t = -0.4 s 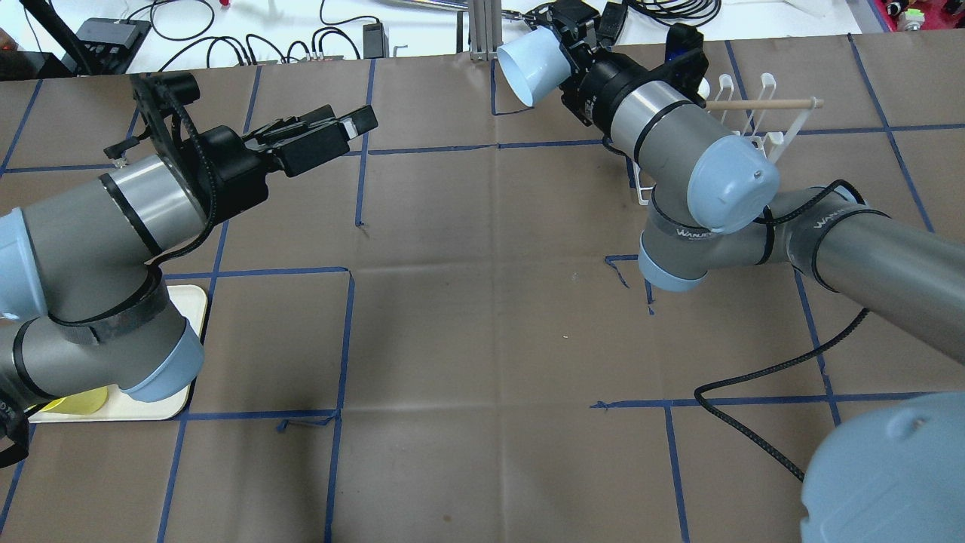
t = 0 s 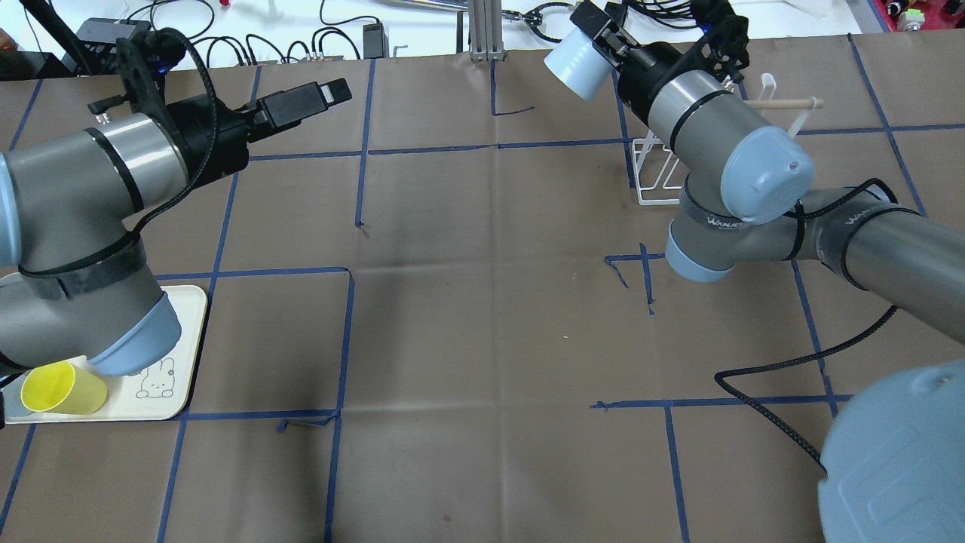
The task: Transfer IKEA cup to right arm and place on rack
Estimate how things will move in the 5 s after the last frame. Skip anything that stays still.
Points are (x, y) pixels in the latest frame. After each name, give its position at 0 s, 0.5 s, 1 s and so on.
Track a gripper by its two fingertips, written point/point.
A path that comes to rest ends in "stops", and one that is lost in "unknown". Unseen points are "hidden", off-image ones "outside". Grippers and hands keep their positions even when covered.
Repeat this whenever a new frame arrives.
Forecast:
light blue cup: (579, 63) (668, 55) (756, 47) (786, 46) (786, 50) (781, 59) (775, 69) (772, 77) (761, 100) stops
robot's left gripper: (309, 103)/(348, 87) (296, 117)/(347, 89) (248, 162)/(319, 139) (197, 186)/(277, 179) (206, 200)/(283, 195) (216, 191)/(292, 184) (218, 170)/(293, 164) (220, 179)/(295, 174) stops
robot's right gripper: (577, 9)/(600, 34) outside/(710, 1) outside/(813, 0) outside (777, 11)/(815, 14) (771, 20)/(808, 24) (765, 34)/(801, 37) (766, 35)/(807, 39) (761, 36)/(819, 41) (763, 22)/(822, 28) (771, 11)/(832, 19)

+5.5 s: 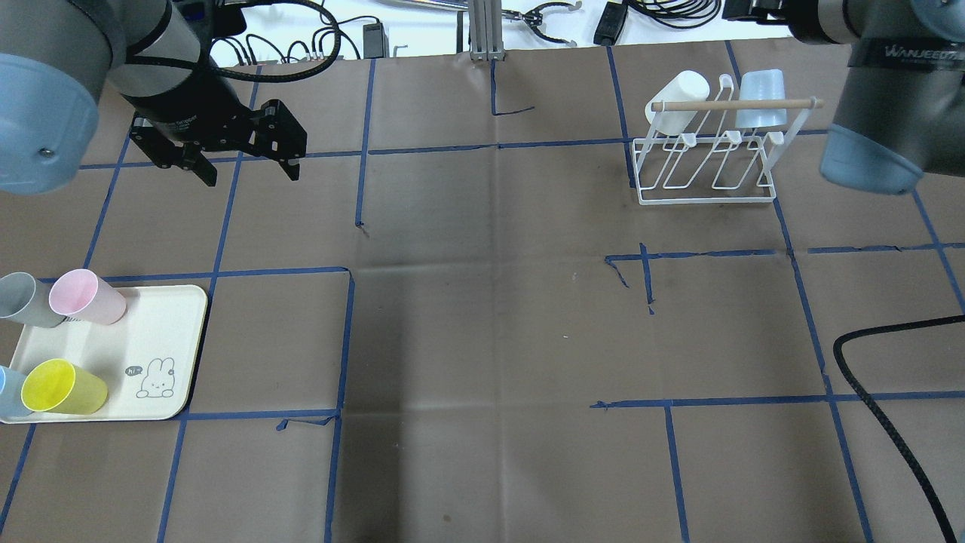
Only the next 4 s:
robot's right gripper: (733, 13)/(799, 20) (677, 86)/(743, 93) (673, 177)/(744, 188) (667, 183)/(749, 185) (654, 195)/(736, 195) (652, 192)/(734, 192) stops

